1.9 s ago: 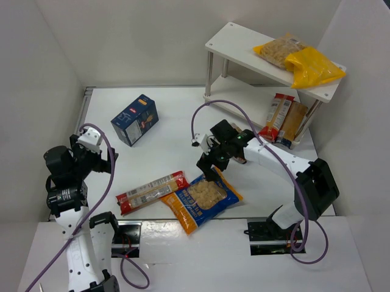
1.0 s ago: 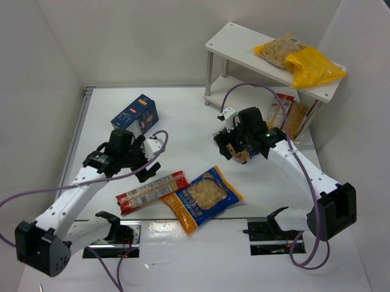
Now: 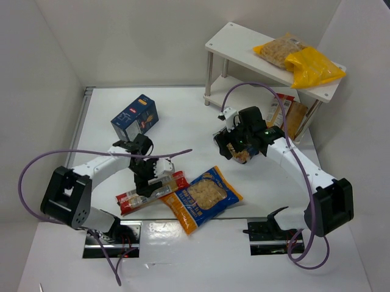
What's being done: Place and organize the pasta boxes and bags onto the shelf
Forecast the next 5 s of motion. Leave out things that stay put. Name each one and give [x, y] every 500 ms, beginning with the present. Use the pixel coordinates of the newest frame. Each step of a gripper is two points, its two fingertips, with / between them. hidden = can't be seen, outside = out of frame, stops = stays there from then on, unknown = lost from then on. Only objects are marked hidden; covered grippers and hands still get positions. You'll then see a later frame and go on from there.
red spaghetti packet: [152, 192] [153, 193] [154, 182] [156, 160] [156, 153] [155, 152] [155, 151] [156, 147] [160, 150] [175, 146] [181, 140]
robot's left gripper: [148, 178]/[149, 196] [149, 181]/[152, 198] [145, 172]/[155, 186] [149, 149]/[159, 162] [141, 146]/[156, 157] [142, 150]/[158, 158] [142, 155]/[159, 163] [149, 154]/[151, 155] [152, 155]/[157, 157] [168, 148]/[172, 151] [178, 134]/[182, 137]
robot's right gripper: [220, 152]/[235, 139] [219, 153]/[234, 140] [219, 154]/[232, 141] [218, 154]/[232, 141] [218, 154]/[231, 140] [218, 154]/[231, 140] [217, 154]/[230, 140] [217, 154]/[230, 140] [224, 149]/[238, 134] [248, 139]/[267, 128] [265, 138]/[286, 129]

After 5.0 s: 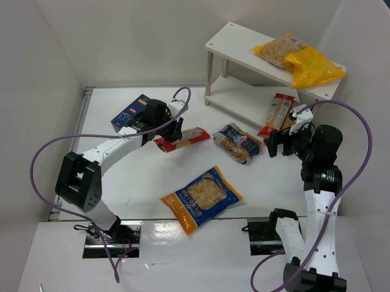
red spaghetti packet: [182, 139] [183, 148] [183, 148] [183, 148] [183, 148] [186, 142] [188, 137] [197, 127] [213, 114] [224, 101] [230, 107]
robot's left gripper: [178, 133]/[182, 136] [171, 130]/[185, 142] [170, 142]/[184, 153] [173, 145]/[186, 157] [173, 146]/[186, 157] [181, 142]/[185, 145] [184, 139]/[188, 141] [196, 121]/[200, 123] [211, 112]/[215, 115] [220, 103]/[224, 106] [225, 111]/[229, 114]

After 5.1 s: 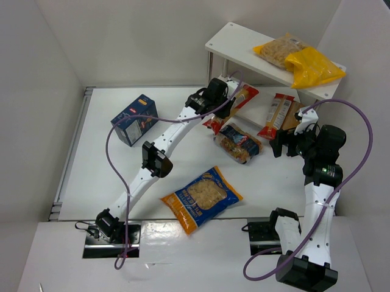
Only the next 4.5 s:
red spaghetti packet: [231, 108] [232, 106] [237, 100] [240, 96] [239, 102] [239, 102] stops
robot's left gripper: [225, 111]/[229, 113] [227, 108]/[231, 110] [229, 103]/[233, 105] [231, 98]/[235, 101] [231, 84]/[243, 94] [217, 106]/[230, 117] [200, 102]/[215, 115] [165, 136]/[181, 147] [118, 136]/[139, 138] [115, 145]/[135, 147]
robot's right gripper: [271, 140]/[293, 134] [270, 141]/[292, 134] [269, 142]/[291, 135] [269, 142]/[290, 135] [269, 142]/[290, 135] [268, 143]/[289, 136] [266, 145]/[287, 136] [265, 146]/[285, 137] [237, 153]/[253, 143] [240, 151]/[258, 144]

